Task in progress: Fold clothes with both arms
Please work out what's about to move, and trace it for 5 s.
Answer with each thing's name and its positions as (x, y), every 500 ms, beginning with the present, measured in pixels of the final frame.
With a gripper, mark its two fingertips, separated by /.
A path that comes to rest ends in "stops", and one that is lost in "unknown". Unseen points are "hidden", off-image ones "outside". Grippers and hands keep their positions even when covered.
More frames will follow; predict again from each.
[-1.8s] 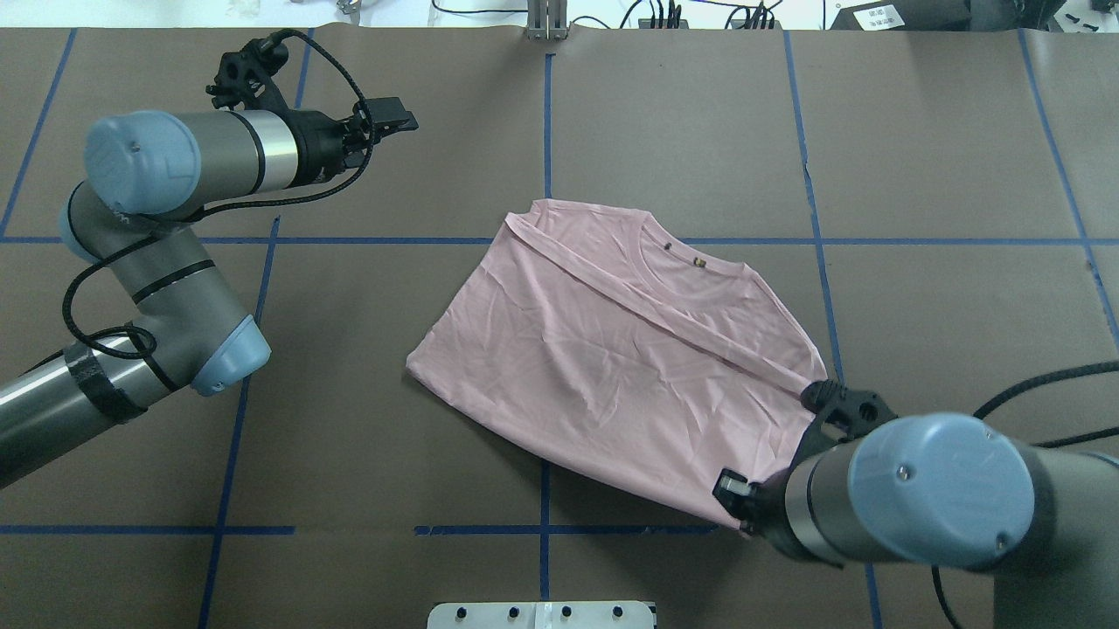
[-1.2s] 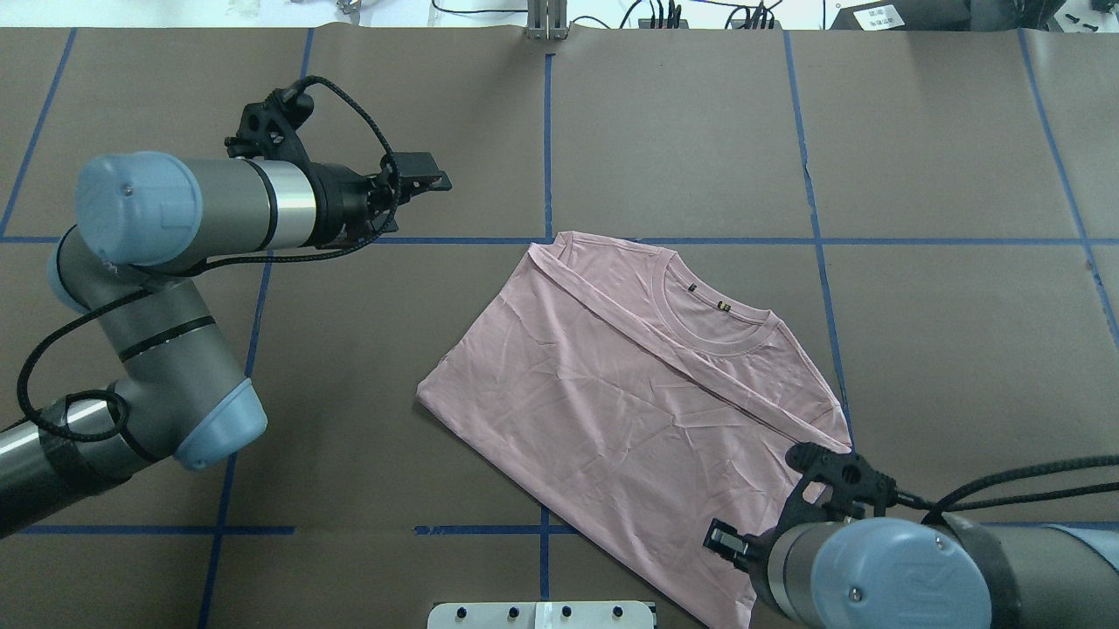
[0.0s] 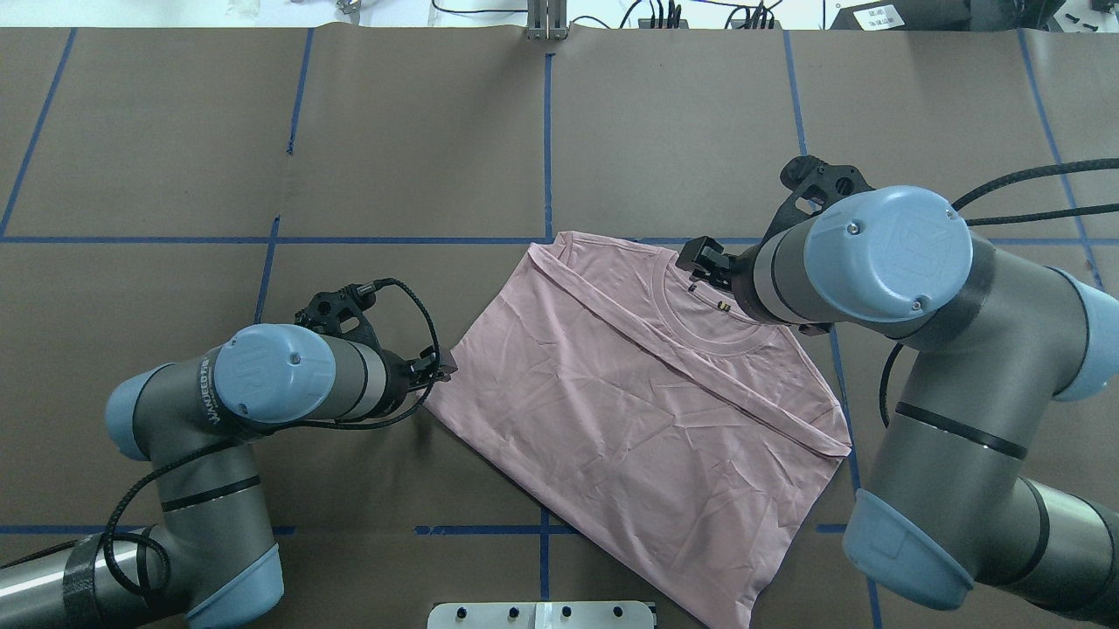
pink t-shirt: (647, 412) (647, 412) (647, 412) (645, 409) (643, 405) (587, 357) (550, 313) (544, 302) stops
robot's left gripper: (396, 400)/(448, 373) (412, 409)/(447, 392) (416, 409)/(448, 393) (425, 404)/(441, 396) (420, 358)/(421, 358) (420, 208)/(421, 207) (438, 123)/(441, 121) (409, 134)/(446, 112) (381, 150)/(419, 127) stops
robot's right gripper: (698, 275)/(768, 311) (697, 275)/(767, 311) (691, 273)/(760, 309) (683, 271)/(751, 308) (678, 278)/(746, 313) (652, 278)/(715, 316) (631, 274)/(689, 315) (630, 275)/(689, 316) (609, 330)/(670, 367) (604, 392)/(653, 426) (607, 417)/(645, 448)

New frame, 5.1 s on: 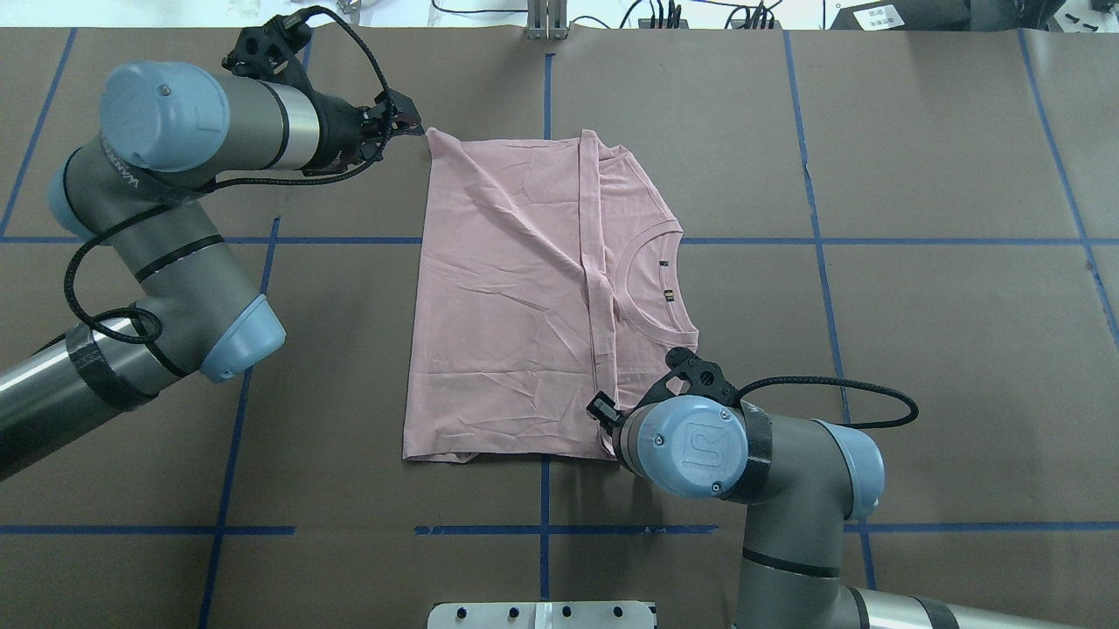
robot's left gripper: (381, 150)/(419, 127) (380, 150)/(418, 126) (380, 150)/(418, 126) (385, 156)/(422, 130) (423, 301)/(464, 269) (391, 420)/(430, 391) (393, 451)/(430, 425) (396, 453)/(426, 433) (399, 456)/(424, 440) (428, 447)/(429, 446) (436, 443)/(438, 442)
robot's right gripper: (608, 421)/(645, 452) (610, 434)/(639, 459) (613, 441)/(628, 454) (618, 442)/(620, 443) (616, 436)/(617, 437) (617, 434)/(618, 435) (617, 429)/(618, 431) (617, 429)/(619, 430) (617, 429)/(618, 430) (616, 429)/(617, 430) (623, 440)/(625, 441)

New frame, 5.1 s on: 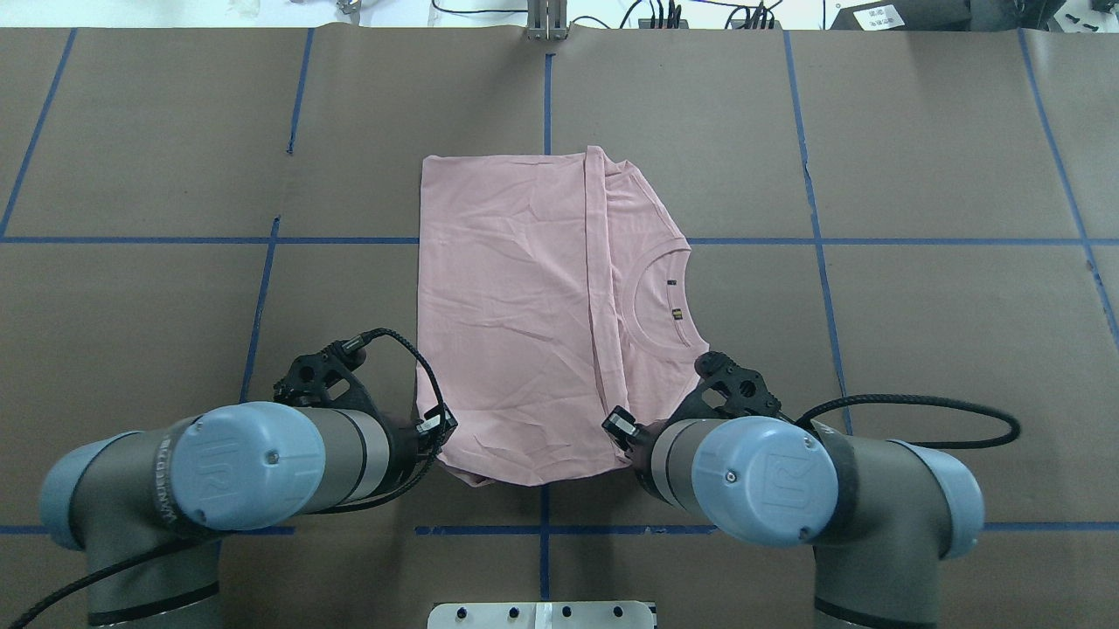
pink t-shirt: (551, 320) (556, 304) (563, 291) (560, 283) (558, 278) stops
robot's left gripper: (434, 445)/(436, 444) (415, 374)/(417, 373) (431, 284)/(433, 283) (434, 242)/(436, 241) (435, 219)/(436, 219) (420, 176)/(438, 169) (386, 134)/(440, 112) (239, 103)/(301, 97) outside/(21, 67) outside outside
robot's right gripper: (633, 449)/(634, 450) (649, 386)/(650, 387) (633, 262)/(634, 263) (619, 222)/(620, 223) (613, 203)/(614, 204) (612, 168)/(619, 174) (640, 98)/(688, 128) (793, 71)/(848, 96) (1047, 48)/(1113, 52) outside outside

